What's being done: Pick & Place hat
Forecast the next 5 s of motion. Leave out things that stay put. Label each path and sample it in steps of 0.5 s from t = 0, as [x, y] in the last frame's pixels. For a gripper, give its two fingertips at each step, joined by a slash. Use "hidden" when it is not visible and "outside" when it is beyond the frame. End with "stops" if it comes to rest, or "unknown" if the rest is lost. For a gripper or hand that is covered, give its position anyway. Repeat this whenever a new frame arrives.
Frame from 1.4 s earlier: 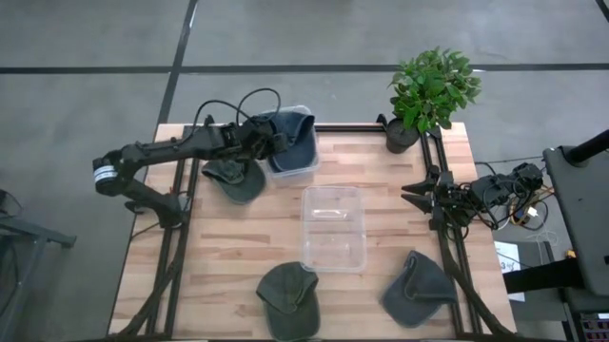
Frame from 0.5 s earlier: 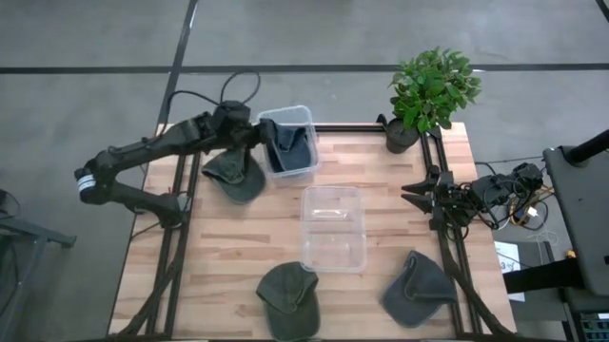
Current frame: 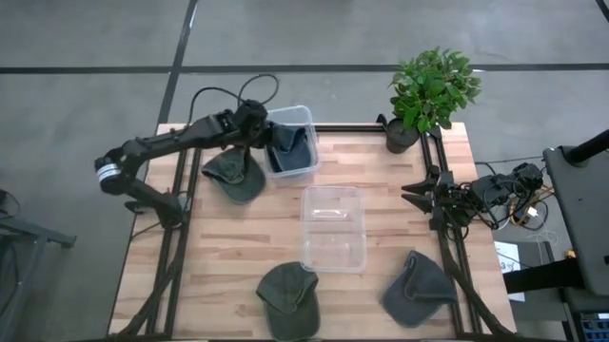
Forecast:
robot's left gripper: [274, 138]/[281, 138] [273, 148]/[281, 147] [280, 127]/[288, 127] [262, 159]/[269, 162] [255, 200]/[261, 203] [255, 204]/[261, 208] stops
robot's right gripper: [401, 195]/[401, 189] [401, 195]/[401, 189] [401, 194]/[401, 188] [406, 209]/[403, 205] [414, 214]/[409, 211] [415, 223]/[410, 220] [421, 255]/[421, 253] [431, 274]/[432, 271] [437, 309]/[437, 303] [430, 317]/[430, 309] [436, 323]/[432, 309]

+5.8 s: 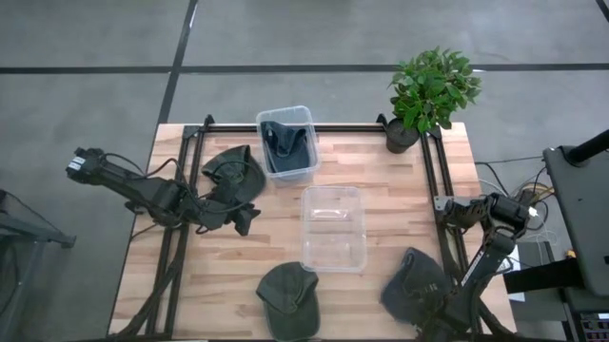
navy blue cap: [416, 287] [409, 276] [402, 264] [401, 262] [401, 262] [401, 262] [401, 262] [401, 263] [402, 264] [398, 265] [407, 250]
robot's right gripper: [432, 311]/[427, 297] [433, 289]/[427, 277] [421, 273]/[416, 261] [431, 286]/[430, 272] [430, 292]/[442, 286] [423, 289]/[435, 285] [413, 277]/[425, 275] [411, 277]/[423, 275] [406, 278]/[417, 276] [411, 274]/[412, 273] [427, 255]/[428, 255]

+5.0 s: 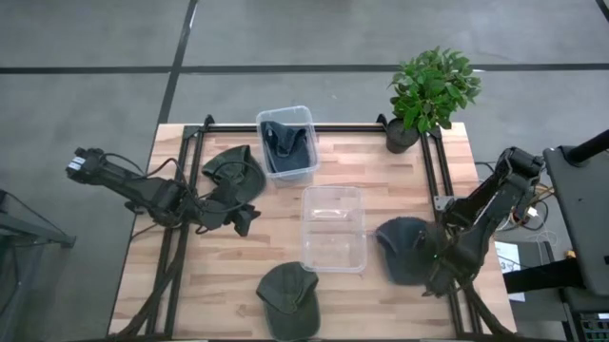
navy blue cap: [407, 250] [390, 221] [372, 192] [349, 173] [324, 157] [312, 150] [303, 152] [295, 154] [288, 149] [280, 143] [259, 142]
robot's left gripper: [255, 208]/[260, 213] [256, 208]/[261, 213] [268, 207]/[272, 213] [276, 195]/[278, 204] [285, 192]/[288, 203] [281, 176]/[287, 186] [283, 174]/[288, 185] [279, 163]/[285, 172] [282, 165]/[282, 165] [274, 156]/[274, 156] [253, 148]/[253, 148]
robot's right gripper: [427, 255]/[428, 255] [418, 234]/[418, 234] [393, 208]/[393, 207] [367, 180]/[368, 180] [351, 163]/[351, 163] [343, 166]/[343, 166] [336, 166]/[336, 166] [328, 170]/[328, 170] [326, 172]/[326, 171] [325, 174]/[331, 169] [344, 177]/[353, 168]

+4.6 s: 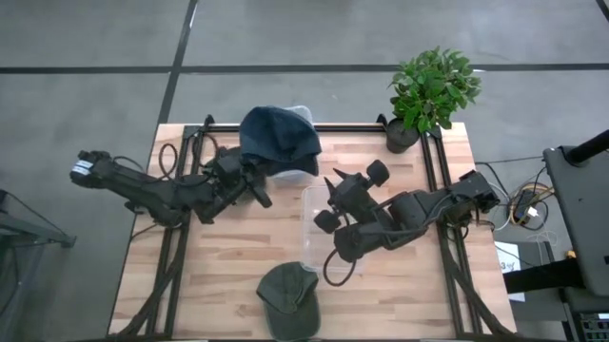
navy blue cap: [279, 142] [254, 143] [238, 143] [245, 147] [254, 155] [261, 159] [260, 173] [270, 153] [280, 139] [289, 132] [290, 138]
robot's left gripper: [272, 154]/[272, 154] [247, 150]/[247, 150] [238, 154]/[238, 154] [245, 158]/[245, 158] [253, 167]/[253, 167] [261, 170]/[260, 170] [264, 182]/[264, 182] [270, 167]/[270, 167] [275, 138]/[275, 138] [278, 138]/[279, 138] [279, 146]/[280, 146]
robot's right gripper: [327, 176]/[334, 169] [346, 176]/[354, 168] [359, 173]/[366, 166] [393, 164]/[397, 160] [386, 189]/[387, 186] [386, 205]/[386, 202] [383, 214]/[383, 211] stops

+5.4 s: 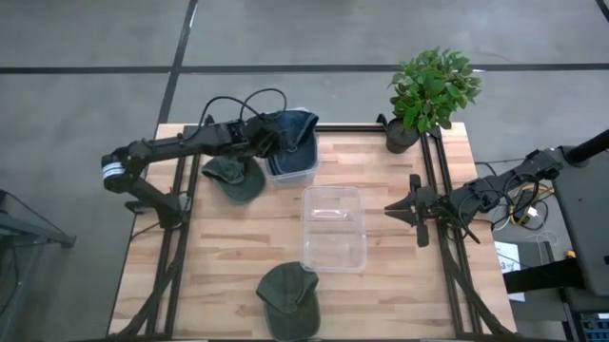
robot's left gripper: [279, 146]/[280, 146] [279, 146]/[280, 145] [278, 145]/[279, 145] [280, 144]/[281, 143] [277, 145]/[283, 143] [273, 141]/[281, 138] [282, 120]/[289, 119] [274, 136]/[282, 135] [264, 128]/[271, 129] [232, 166]/[241, 165] [221, 178]/[230, 175]

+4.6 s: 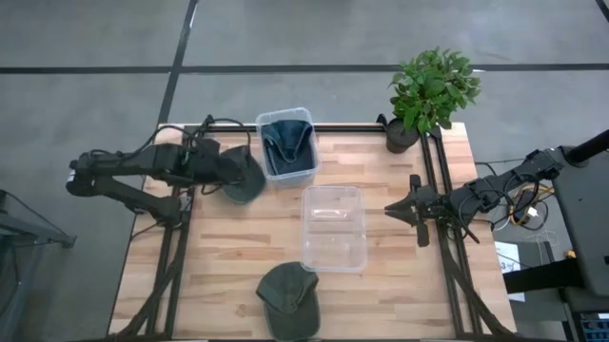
dark green cap: [235, 174] [235, 174] [235, 174] [235, 174] [235, 174] [235, 174] [237, 175] [241, 171] [254, 156] [266, 141] [257, 157]
robot's left gripper: [229, 169]/[238, 168] [218, 183]/[227, 179] [210, 190]/[217, 184] [214, 186]/[220, 180] [216, 187]/[222, 180] [219, 187]/[224, 180] [224, 184]/[224, 183] [220, 171]/[220, 171] [204, 134]/[204, 134] [245, 138]/[245, 138] [248, 159]/[248, 159]

